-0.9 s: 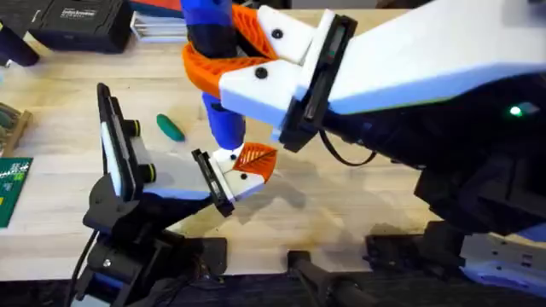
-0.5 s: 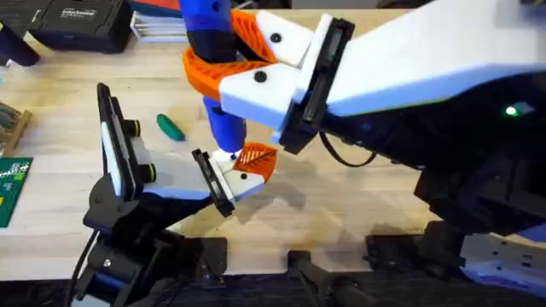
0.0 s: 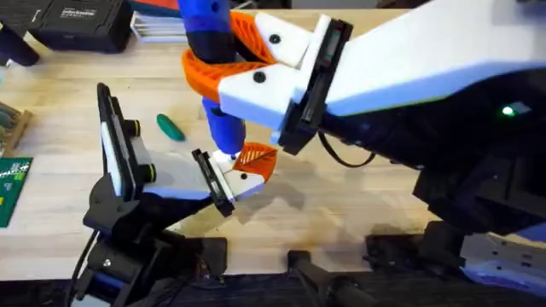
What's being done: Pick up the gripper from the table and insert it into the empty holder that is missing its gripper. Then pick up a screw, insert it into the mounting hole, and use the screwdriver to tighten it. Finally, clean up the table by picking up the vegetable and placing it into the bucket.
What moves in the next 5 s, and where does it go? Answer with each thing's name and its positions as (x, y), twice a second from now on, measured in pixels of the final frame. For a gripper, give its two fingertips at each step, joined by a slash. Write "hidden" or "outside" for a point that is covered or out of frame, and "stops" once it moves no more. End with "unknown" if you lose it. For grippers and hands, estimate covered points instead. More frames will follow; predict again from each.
blue electric screwdriver: (213, 61) (211, 65) (211, 65) (227, 40) (317, 26) hidden (374, 84) stops
left gripper: (276, 149)/(277, 152) (276, 149)/(277, 152) (276, 149)/(277, 152) (276, 148)/(277, 151) (276, 148)/(277, 151) (276, 148)/(277, 151) (276, 148)/(277, 151) (265, 134)/(284, 159) (226, 117)/(263, 142) (174, 105)/(220, 106) (132, 121)/(183, 92)
right gripper: (186, 51)/(201, 25) (183, 56)/(198, 30) (183, 56)/(198, 30) (196, 24)/(214, 0) (300, 42)/(311, 24) (356, 79)/(363, 60) (353, 84)/(373, 52) (335, 83)/(369, 37) (322, 82)/(360, 35) (315, 78)/(356, 32) (314, 83)/(354, 37)

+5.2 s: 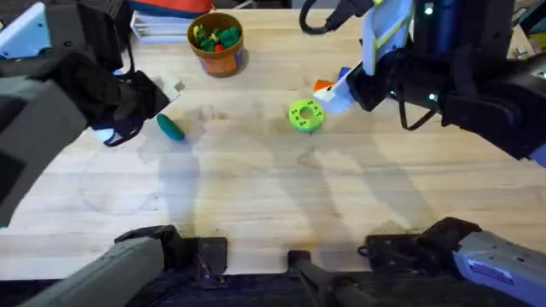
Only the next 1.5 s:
green toy cucumber: (171, 127) (170, 128) (166, 113) (187, 46)
left gripper: (125, 135)/(174, 95) (151, 139)/(183, 115) (157, 120)/(177, 107) (175, 48)/(196, 36)
right gripper: (314, 86)/(355, 39) (314, 86)/(355, 39) (308, 75)/(352, 29) (307, 70)/(352, 24)

